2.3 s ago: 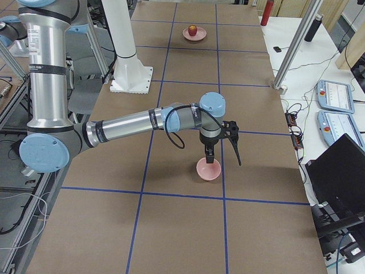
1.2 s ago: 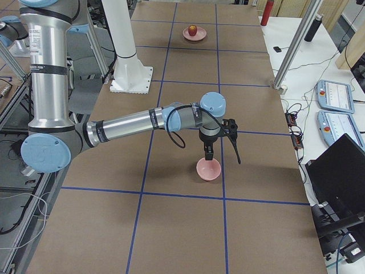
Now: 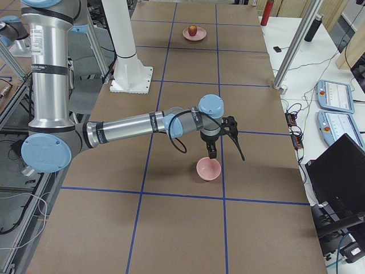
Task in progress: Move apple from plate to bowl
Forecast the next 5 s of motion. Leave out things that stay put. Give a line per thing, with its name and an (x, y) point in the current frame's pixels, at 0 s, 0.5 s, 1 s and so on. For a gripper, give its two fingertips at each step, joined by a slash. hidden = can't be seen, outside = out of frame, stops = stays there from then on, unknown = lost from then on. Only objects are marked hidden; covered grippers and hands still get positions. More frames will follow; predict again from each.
pink bowl: (209, 169) (209, 169) (209, 169) (209, 169) (209, 169) (209, 168) (209, 165) (217, 132) (222, 101) (223, 74) (222, 76)
left gripper: (213, 158)/(212, 152) (216, 167)/(215, 161) (220, 176)/(218, 169) (223, 179)/(222, 172) (218, 185)/(217, 177) (215, 187)/(214, 179) (216, 181)/(214, 174) (220, 145)/(219, 139) (222, 111)/(222, 106) (220, 81)/(222, 77) (219, 87)/(221, 83)

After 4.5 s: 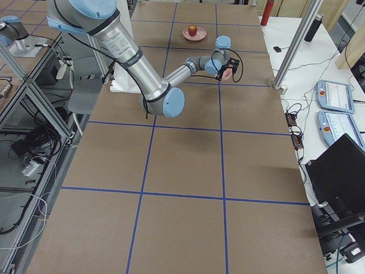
pink bowl: (224, 74) (222, 76) (221, 78) stops
red and yellow apple: (192, 30) (192, 30) (192, 30) (192, 30) (192, 30) (192, 30) (192, 30) (192, 30) (192, 30) (194, 31) (199, 35)
left gripper: (220, 81)/(222, 77) (219, 86)/(221, 83) (218, 92)/(220, 88) (216, 98)/(218, 94) (212, 106)/(214, 102) (208, 114)/(210, 110) (205, 122)/(206, 117) (205, 129)/(206, 124) (205, 136)/(206, 131) (205, 141)/(205, 135) (204, 142)/(205, 136)
right gripper: outside outside outside (197, 18)/(197, 16) (196, 22)/(196, 19) (195, 26)/(195, 23) (194, 29)/(194, 25) (193, 30)/(193, 27) (193, 32)/(193, 28) (195, 34)/(195, 30) (201, 37)/(200, 33)

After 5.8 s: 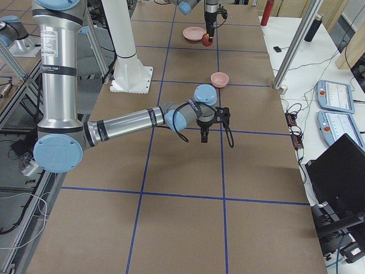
red and yellow apple: (207, 40) (223, 67) (221, 73) (220, 77) stops
left gripper: (204, 143)/(205, 137) (203, 144)/(203, 139) (203, 144)/(203, 139) (203, 144)/(204, 139) (204, 144)/(204, 138) (205, 147)/(205, 141) (207, 155)/(207, 150) (209, 164)/(209, 158) (207, 170)/(207, 164) (202, 173)/(201, 167) (198, 175)/(198, 169)
right gripper: (210, 42)/(208, 38) (227, 69)/(223, 65) (226, 74)/(221, 70) (224, 75)/(219, 71) (223, 69)/(219, 64) (222, 65)/(218, 59) outside outside outside outside outside

